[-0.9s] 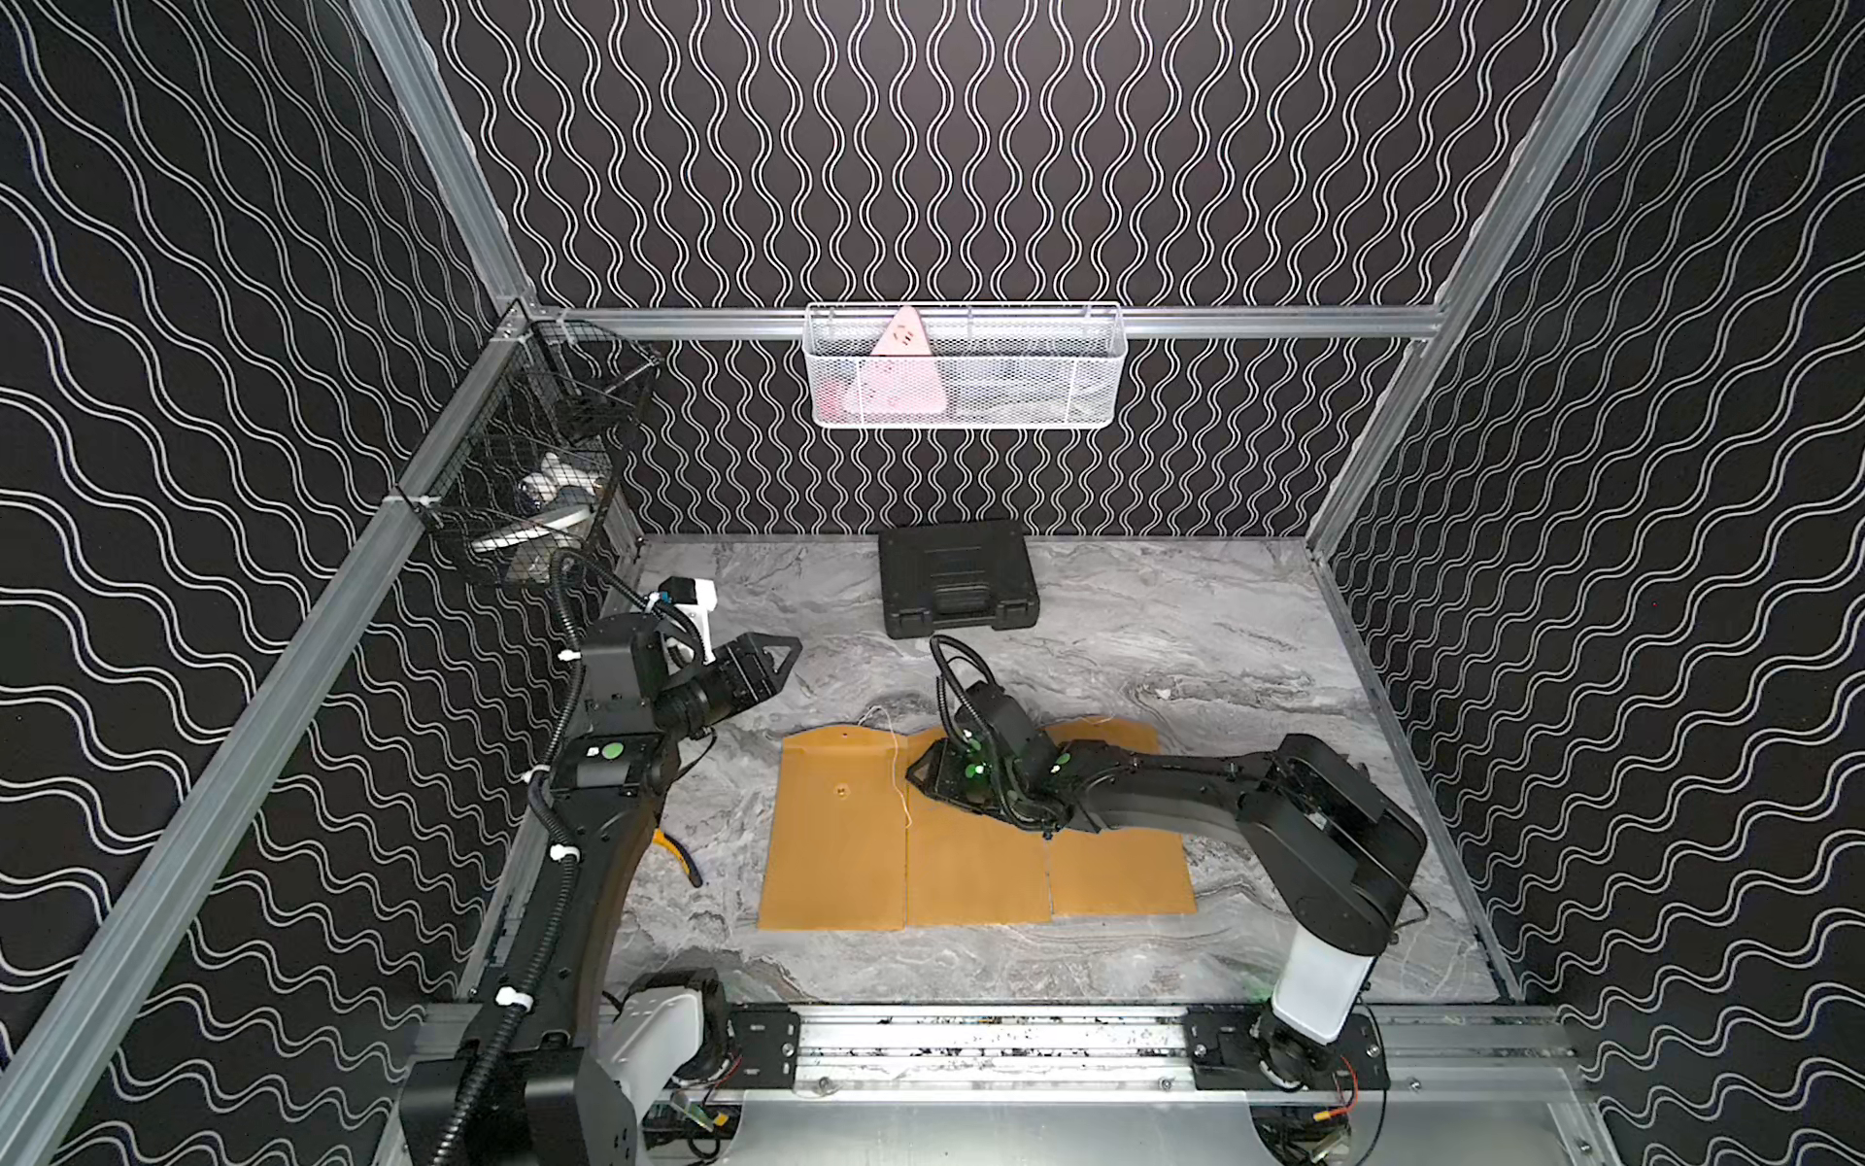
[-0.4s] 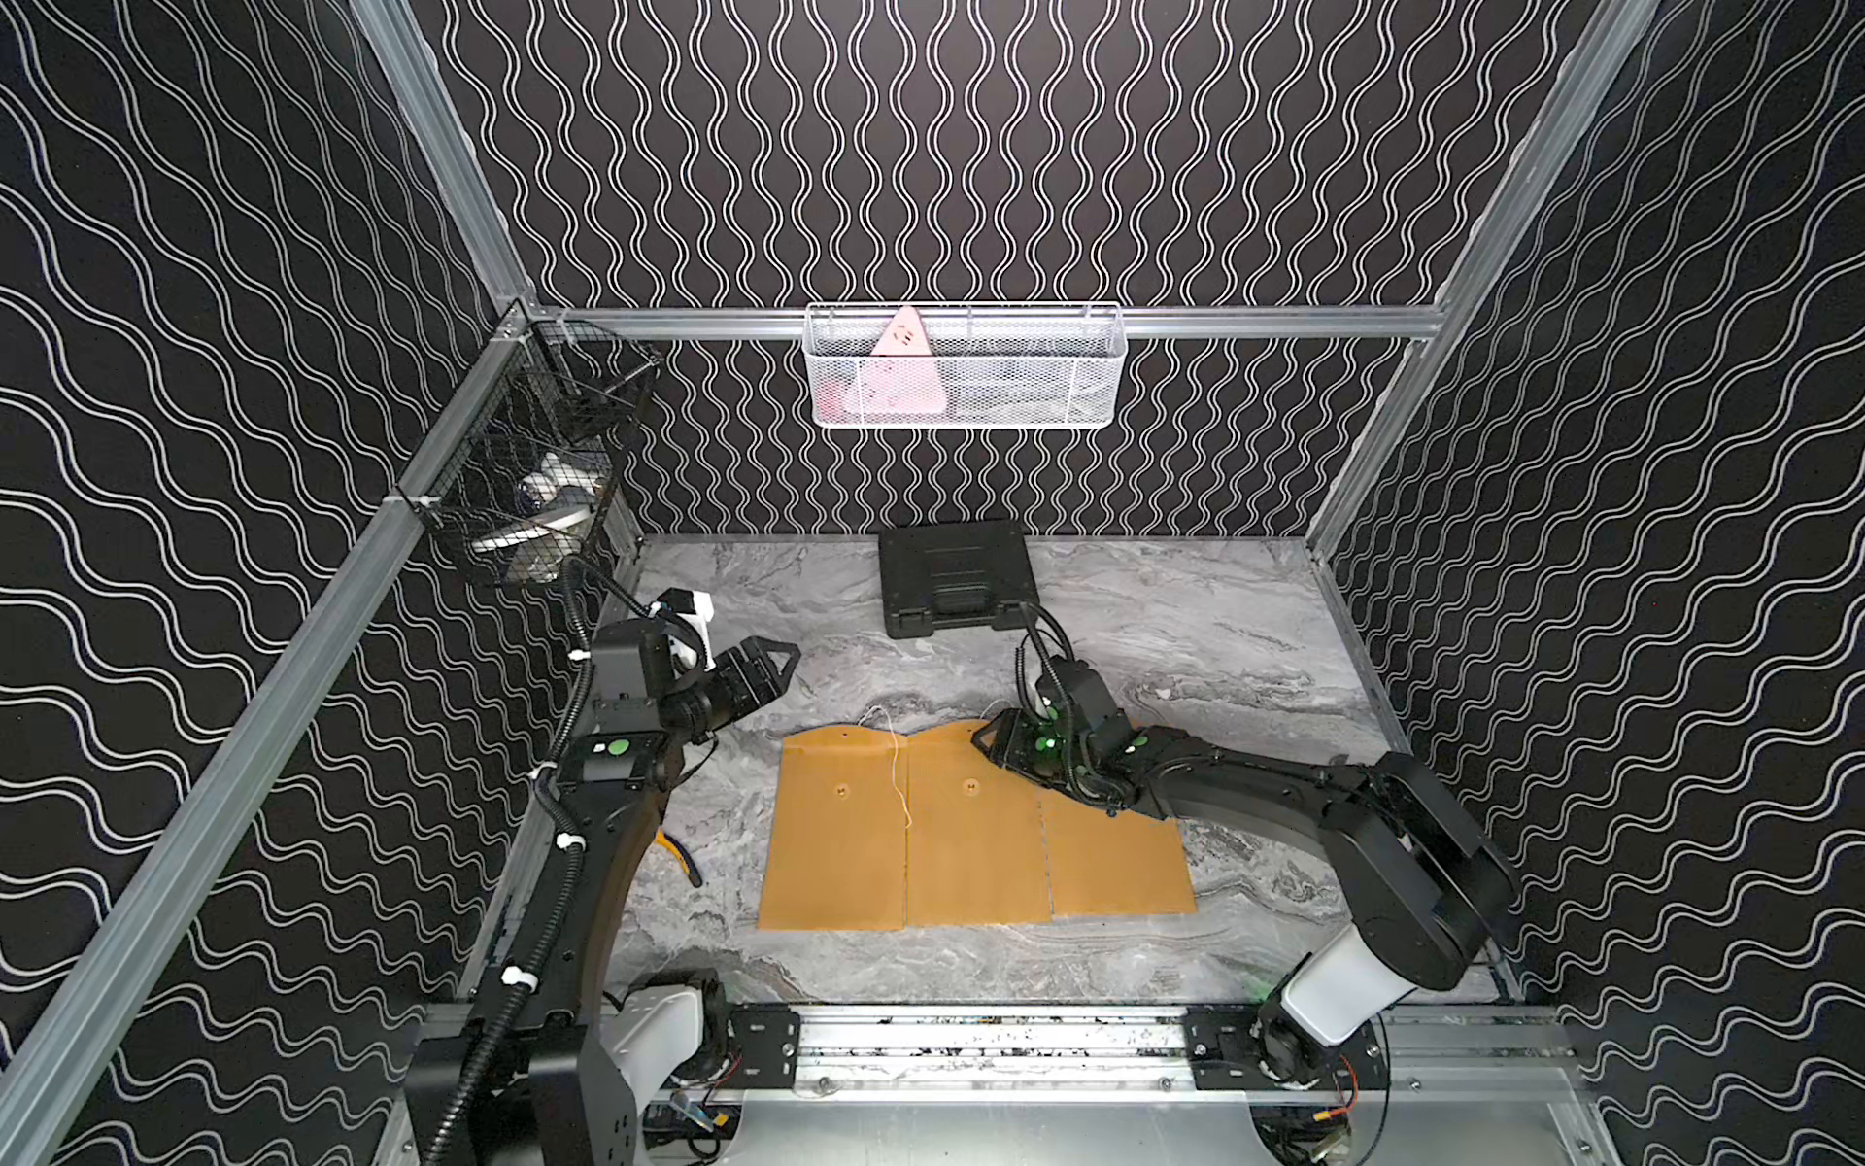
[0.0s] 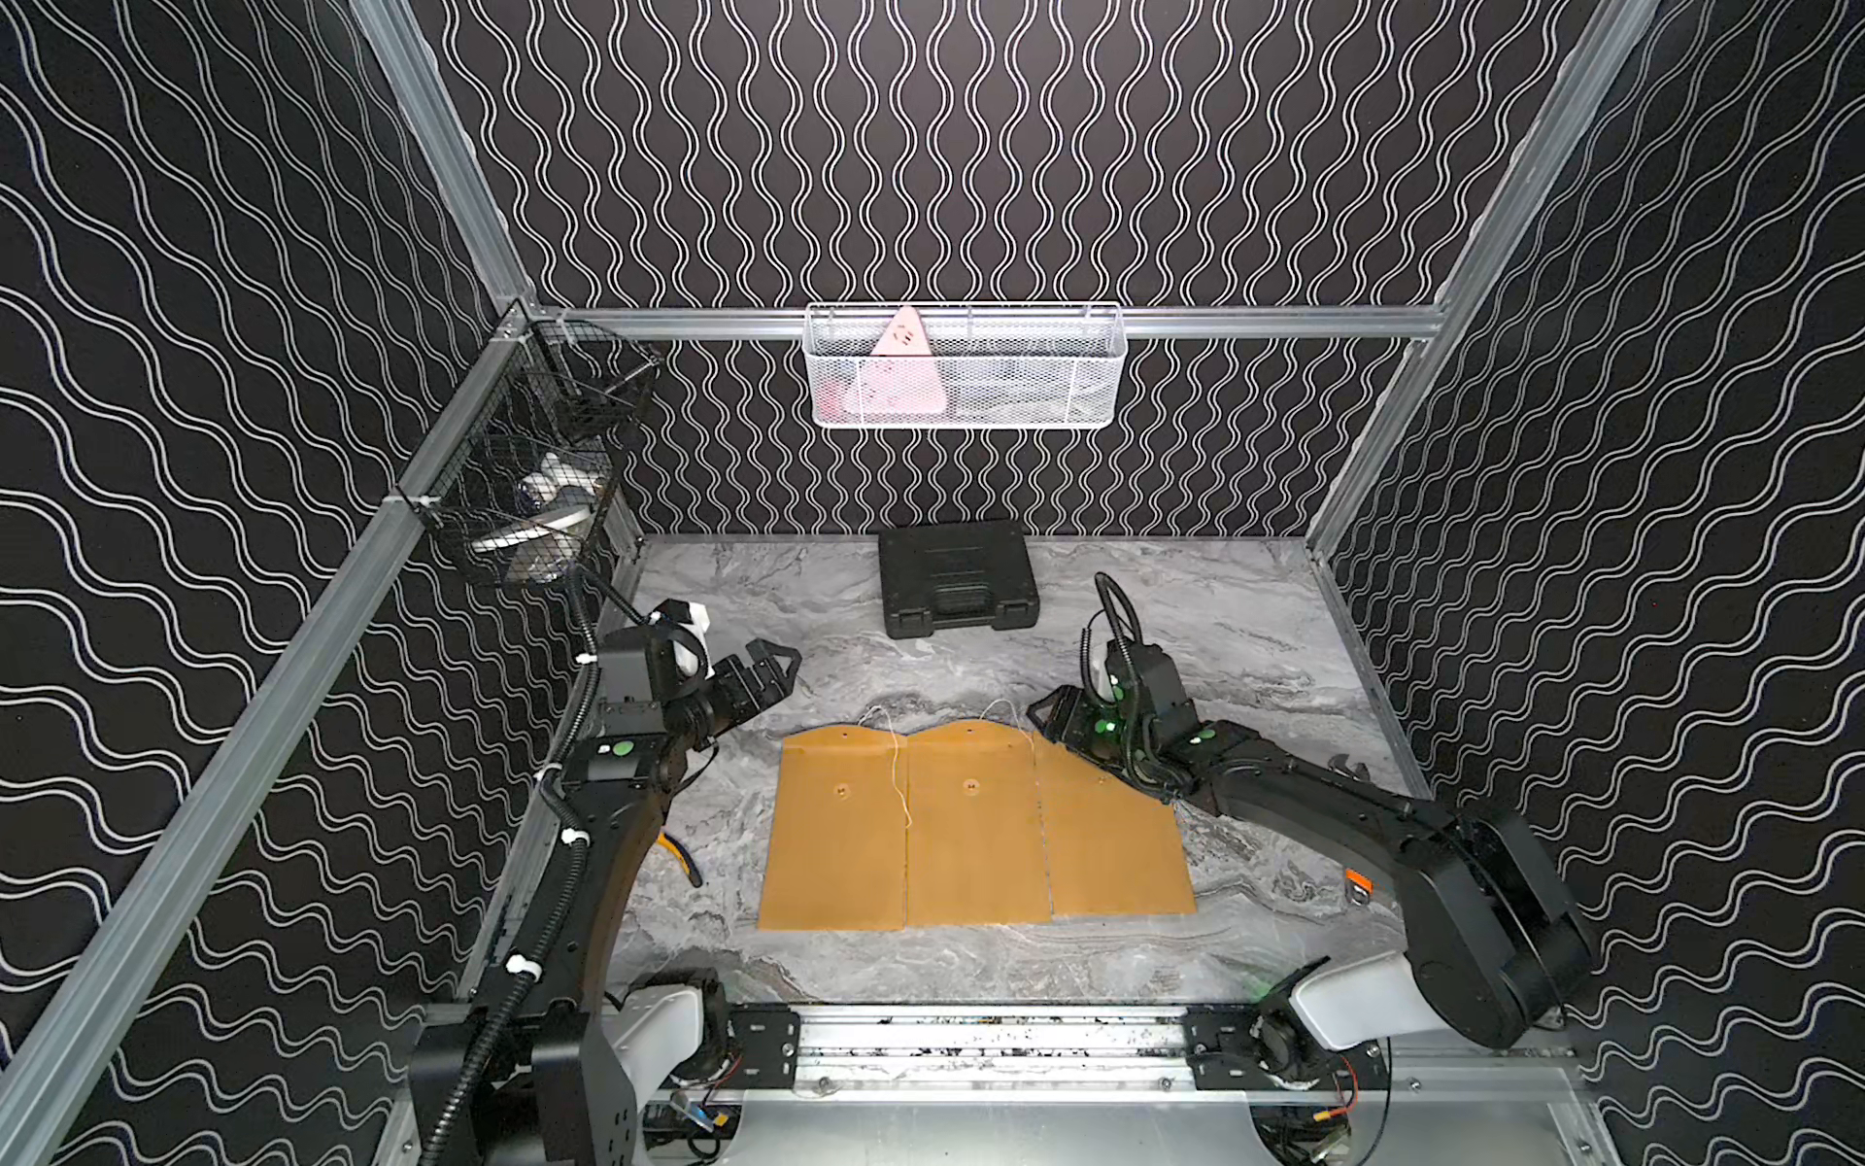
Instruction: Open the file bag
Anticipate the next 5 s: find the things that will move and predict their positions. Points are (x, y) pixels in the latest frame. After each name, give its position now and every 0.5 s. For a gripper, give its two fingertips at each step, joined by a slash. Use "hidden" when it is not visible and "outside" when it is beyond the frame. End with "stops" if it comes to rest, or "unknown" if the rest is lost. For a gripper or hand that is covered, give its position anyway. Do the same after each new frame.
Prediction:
robot's left gripper: (745, 688)/(798, 656) (716, 719)/(774, 682) (666, 742)/(731, 701) (687, 730)/(753, 703) (706, 710)/(774, 698) (758, 701)/(823, 709) stops
robot's right gripper: (1031, 710)/(1062, 729) (1084, 690)/(1138, 722) (1102, 690)/(1163, 714) (1120, 687)/(1186, 699) (1136, 679)/(1208, 692) (1170, 672)/(1247, 688) (1190, 690)/(1270, 705) (1198, 692)/(1274, 709) (1195, 696)/(1268, 710) (1215, 707)/(1286, 727) (1212, 688)/(1279, 709)

